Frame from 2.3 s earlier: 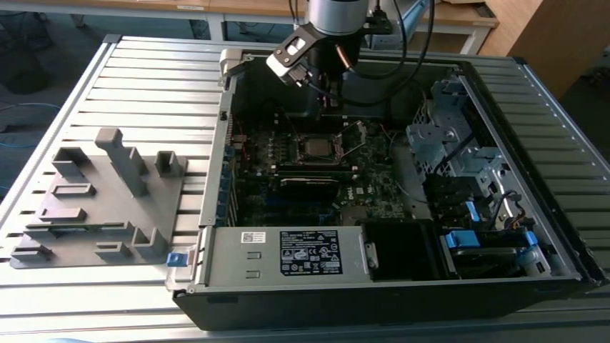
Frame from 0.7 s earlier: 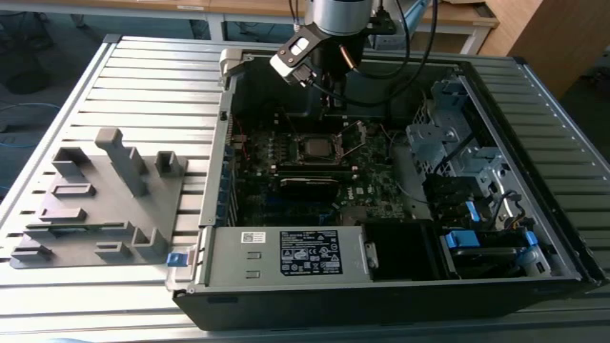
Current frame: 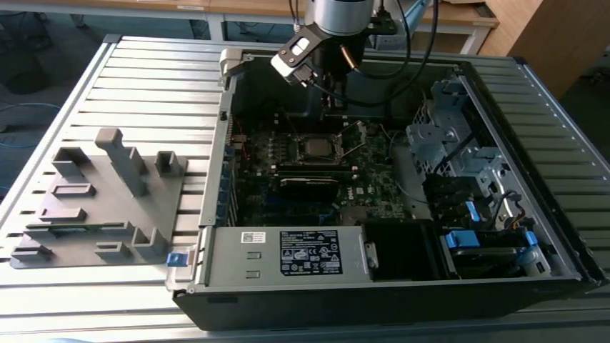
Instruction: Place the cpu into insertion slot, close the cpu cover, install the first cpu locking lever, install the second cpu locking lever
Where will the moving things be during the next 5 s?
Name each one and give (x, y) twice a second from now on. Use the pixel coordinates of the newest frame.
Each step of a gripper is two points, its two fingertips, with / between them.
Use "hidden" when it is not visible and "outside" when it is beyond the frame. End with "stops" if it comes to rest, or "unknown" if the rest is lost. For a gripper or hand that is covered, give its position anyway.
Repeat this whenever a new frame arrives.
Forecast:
gripper: (331, 125)/(331, 125) (332, 125)/(332, 125) (334, 125)/(334, 125) (338, 125)/(337, 125) (342, 125)/(342, 125) (345, 125)/(345, 125) (346, 125)/(346, 125) stops

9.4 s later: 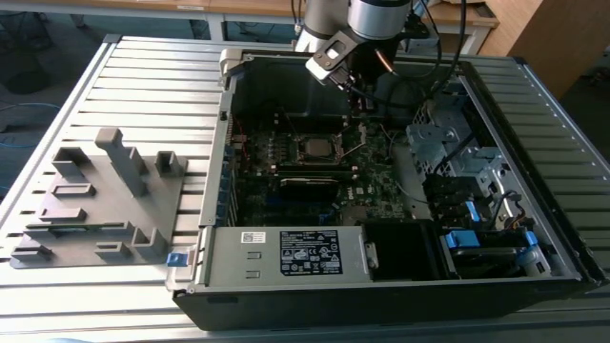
gripper: (355, 126)/(355, 126) (358, 126)/(358, 126) (361, 126)/(361, 126) (365, 126)/(365, 126) (369, 126)/(369, 126) (373, 126)/(373, 126) (377, 126)/(377, 126) (379, 127)/(379, 127) (378, 130)/(378, 129) stops

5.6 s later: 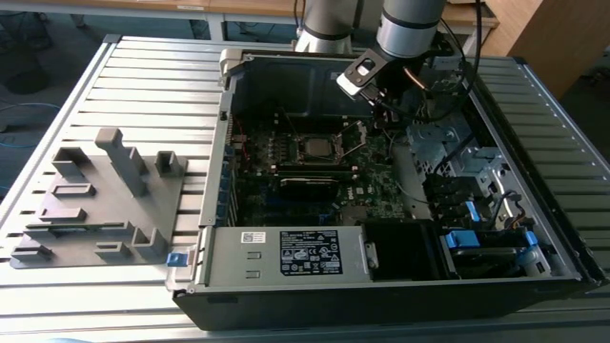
metal CPU socket cover: (350, 139) (350, 139) (350, 139) (350, 139) (350, 139) (350, 139) (350, 139) (348, 138) (346, 137) (342, 137) (337, 136)
gripper: (377, 134)/(377, 134) (377, 134)/(376, 134) (376, 134)/(376, 134) (376, 134)/(376, 134) (376, 134)/(376, 134) (375, 134)/(375, 134) (372, 134)/(372, 134) (369, 134)/(369, 134) (365, 135)/(365, 134) (358, 135)/(358, 135) (349, 135)/(349, 135)

